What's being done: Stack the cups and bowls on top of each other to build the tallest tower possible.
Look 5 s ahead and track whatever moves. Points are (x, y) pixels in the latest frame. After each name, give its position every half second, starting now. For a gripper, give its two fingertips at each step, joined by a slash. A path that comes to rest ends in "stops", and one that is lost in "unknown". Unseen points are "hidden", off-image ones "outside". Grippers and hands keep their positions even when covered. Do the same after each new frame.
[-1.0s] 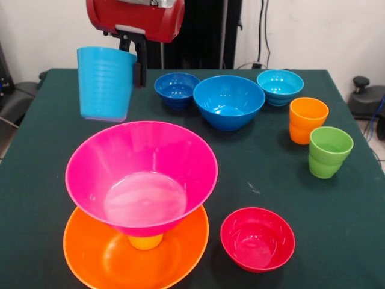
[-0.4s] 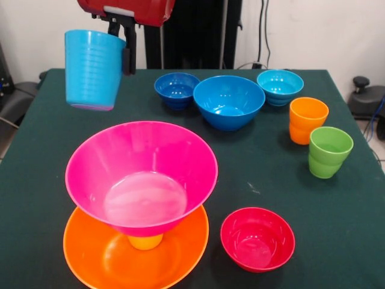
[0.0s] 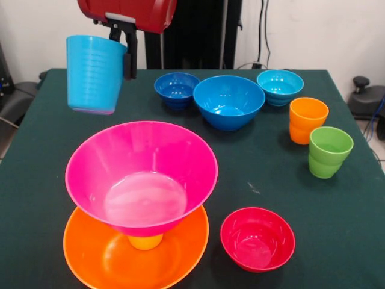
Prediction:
light blue cup: (96, 74) (119, 81) (128, 86) (111, 95) (109, 114) (118, 124) (119, 125) (109, 122) (107, 125) (117, 131) (119, 137)
gripper: (127, 79)/(127, 79) (149, 85)/(149, 85) (163, 90)/(163, 90) (145, 98)/(145, 98) (137, 117)/(137, 117) (146, 127)/(146, 127) (151, 128)/(151, 128) (141, 125)/(141, 125) (135, 128)/(135, 128) (148, 133)/(148, 133) (149, 140)/(149, 140)

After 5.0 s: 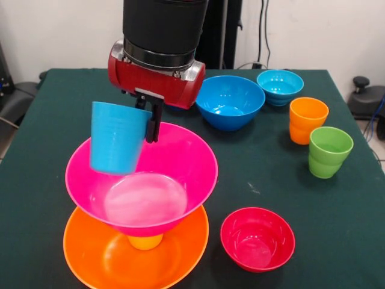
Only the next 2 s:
light blue cup: (119, 137) (120, 172) (141, 173) (155, 179) (155, 179)
gripper: (149, 141)/(149, 141) (155, 148)/(129, 140) (154, 147)/(125, 137) (156, 140)/(126, 130) (149, 115)/(116, 105)

